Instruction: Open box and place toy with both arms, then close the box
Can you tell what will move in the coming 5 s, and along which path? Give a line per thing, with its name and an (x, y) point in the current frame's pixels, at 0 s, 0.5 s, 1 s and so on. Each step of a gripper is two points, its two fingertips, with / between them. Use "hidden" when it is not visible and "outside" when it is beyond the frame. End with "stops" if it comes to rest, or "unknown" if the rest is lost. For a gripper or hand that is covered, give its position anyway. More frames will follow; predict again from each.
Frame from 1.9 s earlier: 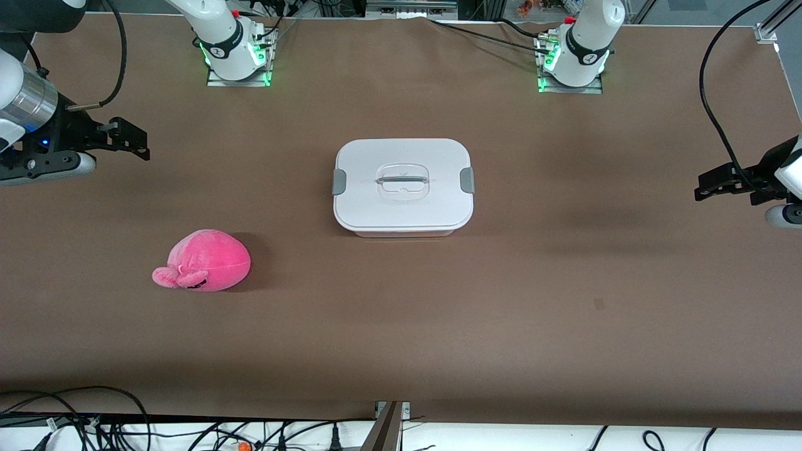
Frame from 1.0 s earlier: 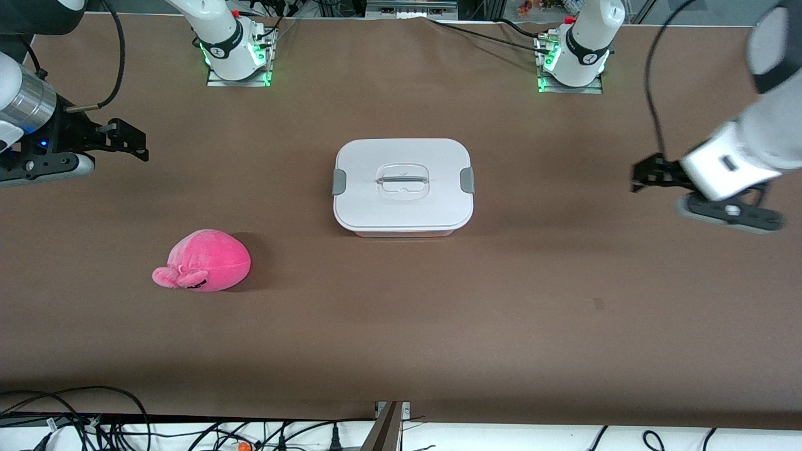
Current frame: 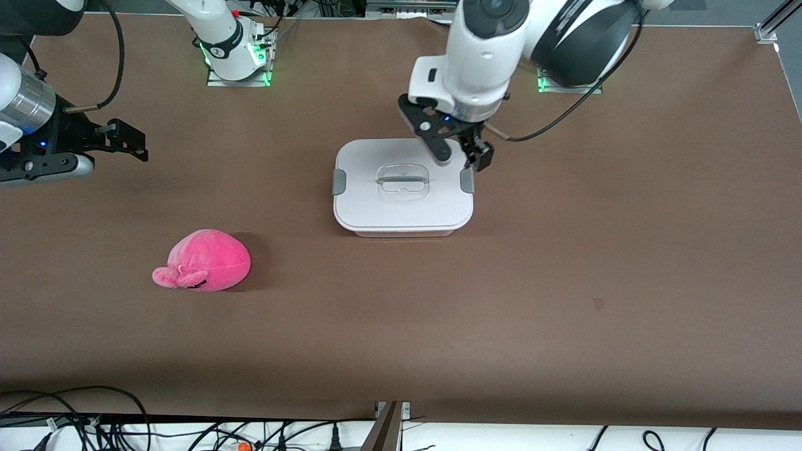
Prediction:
white box lid with handle: (402, 184) (402, 184) (402, 184) (402, 184) (402, 184) (404, 182) (435, 185) (531, 207) (629, 222) (676, 225) (687, 224)
robot's left gripper: (444, 128)/(470, 164) (412, 159)/(423, 196) (400, 165)/(404, 199) (403, 163)/(408, 196) (401, 172)/(402, 182) (401, 174)/(402, 176) (411, 167)/(412, 169) (515, 181)/(517, 184) (644, 217)/(645, 221) (697, 218)/(698, 222) (700, 218)/(701, 222)
robot's right gripper: (95, 164)/(144, 157) (95, 164)/(144, 158) (94, 165)/(143, 158) (93, 168)/(143, 162) (94, 171)/(144, 164) (108, 182)/(156, 175) (120, 189)/(168, 178) (145, 223)/(187, 213) (169, 255)/(206, 247) (180, 262)/(207, 257) (195, 258)/(203, 256)

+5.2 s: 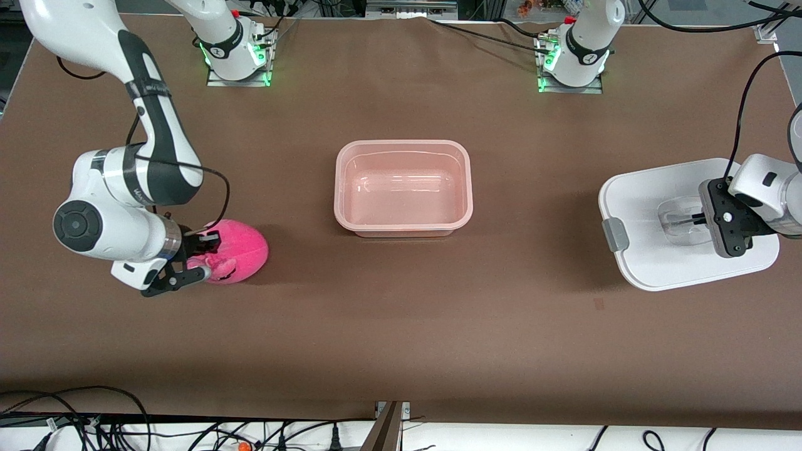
white box lid with handle: (689, 224) (687, 224) (686, 225) (685, 225) (685, 225) (685, 225) (685, 225) (659, 223) (587, 215) (474, 190) (412, 182)
pink plush toy: (226, 253) (285, 209) (344, 168) (366, 161) (372, 174) (378, 188) (393, 196) (412, 200) (412, 198) (412, 198) hidden
robot's left gripper: (700, 218)/(701, 222) (698, 218)/(699, 222) (696, 219)/(697, 222) (697, 219)/(698, 222) (697, 219)/(698, 222) (697, 219)/(698, 222) (696, 219)/(697, 222) (680, 219)/(681, 222) (593, 211)/(593, 214) (470, 183)/(470, 186) (412, 172)/(412, 175)
robot's right gripper: (208, 250)/(213, 249) (269, 208)/(272, 205) (353, 151)/(355, 148) (373, 142)/(374, 139) (376, 161)/(376, 158) (385, 173)/(385, 170) (396, 193)/(401, 171) (389, 200)/(407, 170) (263, 210)/(304, 180) (172, 174)/(219, 155) (101, 163)/(148, 154)

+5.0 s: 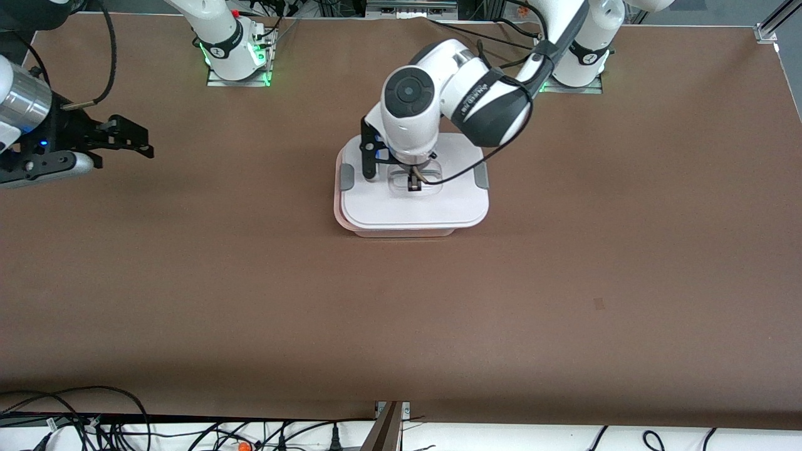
robot's left gripper: (415, 173)/(415, 176) (399, 174)/(399, 177) (400, 176)/(400, 179) (402, 178)/(402, 181) (401, 177)/(401, 180) (401, 169)/(404, 195) (439, 188)/(458, 225) (545, 233)/(584, 266) (674, 242)/(730, 262) (710, 198)/(765, 199) (696, 178)/(747, 179)
robot's right gripper: (105, 163)/(152, 154) (93, 167)/(143, 158) (77, 166)/(130, 158) stops

